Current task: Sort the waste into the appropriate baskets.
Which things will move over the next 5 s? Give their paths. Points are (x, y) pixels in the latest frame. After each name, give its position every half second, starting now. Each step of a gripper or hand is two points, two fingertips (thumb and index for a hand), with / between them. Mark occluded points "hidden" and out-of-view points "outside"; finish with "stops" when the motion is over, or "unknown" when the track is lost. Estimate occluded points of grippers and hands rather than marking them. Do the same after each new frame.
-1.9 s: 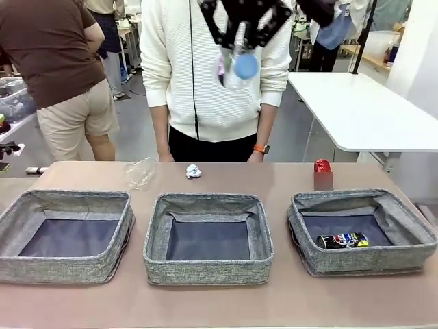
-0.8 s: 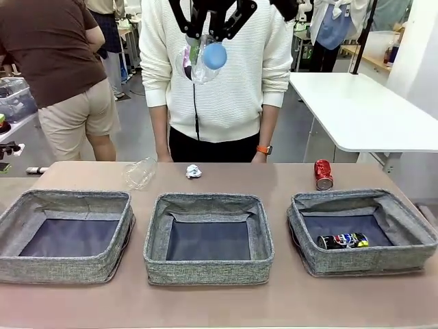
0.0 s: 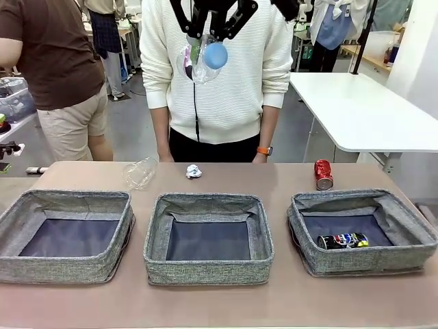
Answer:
clear plastic bottle with blue cap: (201, 62) (201, 62) (200, 65) (200, 69) (200, 92) (206, 175) (210, 196) (209, 191) (209, 213) (210, 225) (212, 231)
hand on the left: (174, 167)/(170, 176) (174, 167)/(170, 176) (176, 166)/(172, 176) (178, 166)/(174, 175) (179, 165)/(175, 175) (176, 164)/(172, 175) (175, 164)/(171, 175) (174, 164)/(170, 175) (173, 164)/(169, 175) (170, 165)/(166, 175) (165, 165)/(161, 175)
hand on the right: (252, 169)/(256, 178) (237, 151)/(237, 161) (228, 149)/(231, 165) (218, 147)/(225, 168) (210, 145)/(220, 170) (211, 143)/(219, 166) (211, 143)/(219, 166) (211, 143)/(219, 164) (212, 143)/(220, 163) (217, 147)/(224, 164) (226, 154)/(231, 166)
robot's right gripper: (205, 61)/(195, 60) (205, 61)/(195, 60) (204, 61)/(195, 60) (204, 61)/(194, 60) (203, 82)/(193, 81) (207, 178)/(199, 179) (212, 196)/(205, 197) (209, 188)/(202, 189) (224, 185)/(191, 189) (223, 186)/(194, 188) (227, 184)/(192, 183)

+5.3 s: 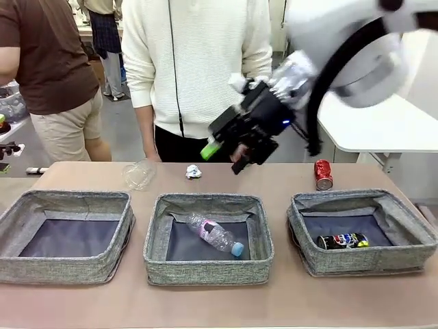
hand on the left: (162, 165)/(157, 175) (156, 167)/(152, 176) (156, 168)/(152, 177) (161, 168)/(157, 177) (169, 168)/(165, 177) (172, 164)/(168, 169) (171, 141)/(159, 152) (169, 127)/(152, 144) stops
hand on the right: (231, 158)/(235, 167) (239, 164)/(243, 174) (235, 166)/(239, 175) (241, 167)/(245, 176) (248, 168)/(252, 178) (250, 169)/(254, 178) stops
robot's left gripper: (1, 123)/(7, 166) (1, 123)/(7, 166) (1, 123)/(7, 166) (1, 123)/(7, 166) (1, 123)/(7, 166) (1, 123)/(7, 166) (1, 123)/(7, 166) (1, 123)/(7, 166) (2, 123)/(7, 167) (61, 141)/(40, 155) (76, 149)/(48, 151)
robot's right gripper: (233, 171)/(204, 155) (327, 174)/(322, 136) (376, 178)/(381, 141) (372, 179)/(376, 141) stops

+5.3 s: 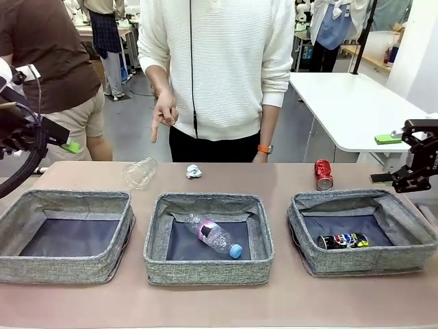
clear plastic cup: (140, 173) (140, 173) (140, 173) (140, 173) (140, 173) (140, 173) (140, 173) (140, 174) (142, 174) (140, 174) (131, 171)
robot's left gripper: (75, 149)/(47, 151) (96, 127)/(68, 127) (141, 146)/(117, 143) (150, 163)/(130, 160) (153, 168)/(132, 164) (156, 170)/(134, 165) (155, 174)/(132, 169) (145, 176)/(142, 176) (148, 175)/(139, 173) (142, 174)/(141, 174) (133, 170)/(132, 170)

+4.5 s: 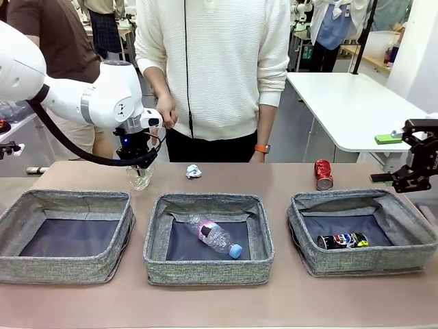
clear plastic cup: (140, 174) (131, 171) (90, 137) (86, 138) (121, 115) (178, 71) (201, 39) (207, 38) stops
hand on the left: (170, 127)/(154, 145) (166, 127)/(151, 143) (162, 163)/(157, 172) (154, 165)/(150, 174) (154, 165)/(150, 175) (162, 165)/(158, 175) (173, 165)/(169, 174) (177, 164)/(172, 173) (176, 163)/(171, 172) (182, 153)/(180, 160) (194, 139)/(193, 148)
hand on the right: (249, 167)/(253, 177) (245, 167)/(249, 176) (232, 164)/(236, 174) (228, 163)/(233, 172) (229, 163)/(233, 172) (236, 164)/(240, 173) (245, 164)/(249, 174) (247, 164)/(251, 173) stops
robot's left gripper: (142, 174)/(141, 174) (133, 170)/(132, 170) (95, 138)/(93, 138) (88, 143)/(87, 144) (123, 112)/(121, 112) (194, 60)/(191, 60) (212, 38)/(209, 38) (216, 41)/(213, 41) stops

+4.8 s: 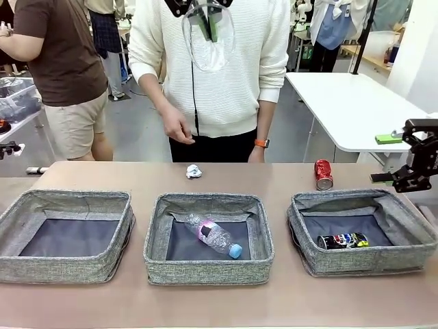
clear plastic cup: (208, 38) (208, 38) (208, 38) (217, 64) (220, 120) (223, 176) (227, 212) (231, 232) (236, 241) stops
hand on the left: (190, 138)/(194, 143) (199, 142)/(192, 156) (199, 142)/(191, 156) (196, 143)/(188, 157) (196, 143)/(189, 158) (196, 144)/(189, 159) (196, 144)/(189, 159) (195, 144)/(187, 159) (188, 146)/(180, 159) (175, 153)/(168, 165) (161, 161)/(156, 171)
hand on the right: (248, 163)/(253, 173) (249, 162)/(253, 172) (250, 163)/(254, 173) (251, 164)/(255, 173) (251, 164)/(255, 174) (251, 164)/(255, 174) (250, 164)/(255, 174) (250, 164)/(254, 174) (247, 164)/(251, 174) (240, 164)/(244, 173) (234, 163)/(238, 173)
robot's left gripper: (216, 40)/(213, 40) (216, 40)/(213, 40) (216, 40)/(213, 40) (222, 59)/(220, 59) (233, 160)/(231, 160) (229, 201)/(227, 201) (243, 200)/(214, 199) (246, 196)/(207, 195) (247, 193)/(207, 193) (230, 153)/(191, 162) (74, 115)/(63, 155)

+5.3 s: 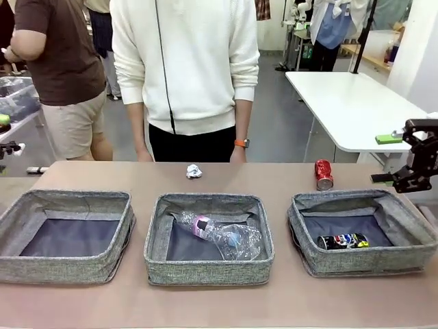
hand on the left: (153, 165)/(149, 175) (164, 165)/(159, 174) (174, 164)/(169, 174) stops
hand on the right: (230, 163)/(234, 173) (237, 163)/(241, 173) (244, 164)/(248, 173) (247, 162)/(250, 171) (251, 151)/(250, 157) (278, 138)/(292, 147) (288, 137)/(315, 148) stops
robot's left gripper: (8, 121)/(8, 166) (11, 150)/(11, 193) (5, 144)/(4, 186) stops
robot's right gripper: (372, 178)/(377, 141) (372, 178)/(376, 141) (372, 178)/(377, 141) (372, 178)/(377, 141) (372, 178)/(377, 141) (372, 178)/(377, 141) (372, 178)/(377, 141) (370, 184)/(367, 150) (374, 165)/(346, 153) (376, 167)/(347, 156) (355, 165)/(330, 158)

